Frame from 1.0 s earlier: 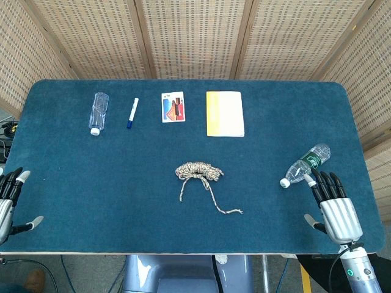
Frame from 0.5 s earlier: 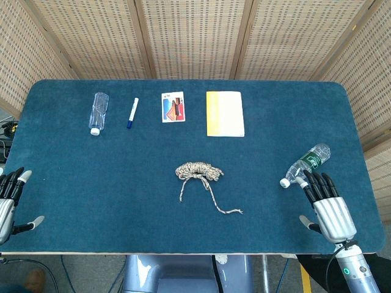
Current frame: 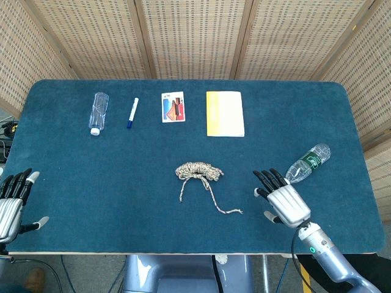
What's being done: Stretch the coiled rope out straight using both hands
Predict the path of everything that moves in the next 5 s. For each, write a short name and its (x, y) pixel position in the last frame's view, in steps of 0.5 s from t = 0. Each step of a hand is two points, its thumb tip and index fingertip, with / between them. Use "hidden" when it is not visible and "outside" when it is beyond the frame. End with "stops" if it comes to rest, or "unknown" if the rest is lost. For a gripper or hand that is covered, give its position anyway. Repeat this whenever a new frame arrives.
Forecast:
left robot hand: (48, 218)/(38, 173) (50, 219)/(42, 173) (51, 218)/(42, 173) (52, 219)/(43, 174) (53, 219)/(46, 174) (82, 210)/(85, 175) (139, 194)/(151, 180) (168, 190)/(175, 186) (179, 194)/(186, 190) (185, 196)/(192, 194) (188, 198)/(193, 195)
right robot hand: (265, 212)/(256, 193) (236, 212)/(229, 202) (230, 212)/(224, 206) (228, 212)/(224, 208) (227, 212)/(224, 208) (228, 212)/(224, 207) (230, 210)/(226, 205) (230, 209)/(227, 203) (231, 207)/(227, 201) stops

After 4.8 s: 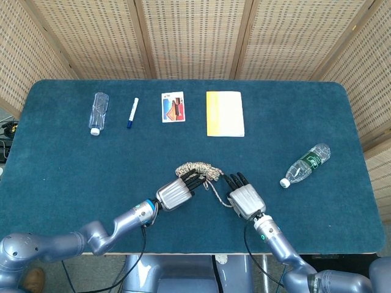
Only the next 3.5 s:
coiled beige rope: (200, 175) (200, 175) (200, 175) (200, 174) (198, 175) (192, 175) stops
left robot hand: (187, 197)/(193, 195) (189, 198)/(194, 197) (189, 198)/(194, 196) (182, 191)/(187, 189) (167, 180)/(171, 177) (124, 162)/(127, 157) (101, 165)/(107, 147) (94, 176)/(106, 138)
right robot hand: (232, 206)/(229, 200) (232, 206)/(229, 200) (232, 206)/(228, 200) (234, 204)/(230, 197) (241, 198)/(237, 190) (269, 182)/(266, 174) (287, 178)/(284, 160) (285, 179)/(280, 147)

